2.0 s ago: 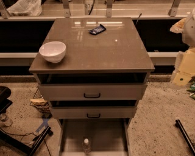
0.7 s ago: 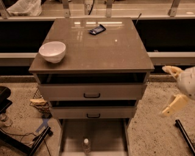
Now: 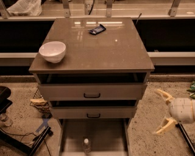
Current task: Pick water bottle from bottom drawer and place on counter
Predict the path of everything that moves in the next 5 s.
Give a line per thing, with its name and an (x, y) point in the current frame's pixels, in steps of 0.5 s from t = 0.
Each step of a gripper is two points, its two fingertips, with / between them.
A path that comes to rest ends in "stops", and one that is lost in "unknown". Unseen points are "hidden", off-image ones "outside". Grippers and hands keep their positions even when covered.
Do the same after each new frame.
robot gripper: (155, 91)/(154, 133) (150, 99)/(151, 142) (144, 109)/(144, 151) (131, 118)/(131, 155) (123, 122)/(124, 155) (118, 124)/(120, 155) (108, 126)/(110, 155) (100, 127)/(103, 155) (95, 128)/(98, 155) (93, 129)/(95, 155) (89, 130)/(93, 155)

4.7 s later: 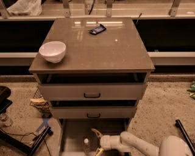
clear plastic water bottle: (87, 146) (87, 146) (87, 146) (86, 147) (86, 148) (87, 148) (92, 147) (100, 141) (106, 128) (111, 120) (114, 118)
robot gripper: (91, 129)/(94, 155) (88, 131)/(93, 155) (84, 134)/(87, 155) (82, 139)/(83, 152) (82, 141)/(82, 151) (82, 142)/(83, 152) (88, 140)/(89, 151) (97, 133)/(97, 145) (104, 119)/(104, 129) (109, 109)/(107, 120) (111, 108)/(110, 119)

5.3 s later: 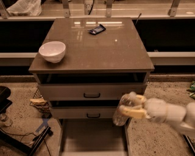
clear plastic water bottle: (124, 109) (137, 89) (146, 59) (147, 44) (144, 39) (137, 34) (131, 30) (124, 33) (123, 35) (122, 37) (122, 37)
robot gripper: (124, 97)/(120, 109) (138, 77)/(133, 87) (146, 47)/(140, 55) (147, 32)/(141, 38) (144, 27)/(139, 32) (136, 24)/(131, 29) (128, 20)/(124, 25) (122, 24)/(118, 29) (121, 26)/(117, 31) (120, 27)/(115, 33) (119, 27)/(114, 35)

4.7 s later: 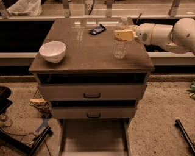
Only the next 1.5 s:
robot gripper: (119, 28)/(115, 34) (119, 26)/(113, 36) (118, 25)/(112, 38) (118, 24)/(111, 40)

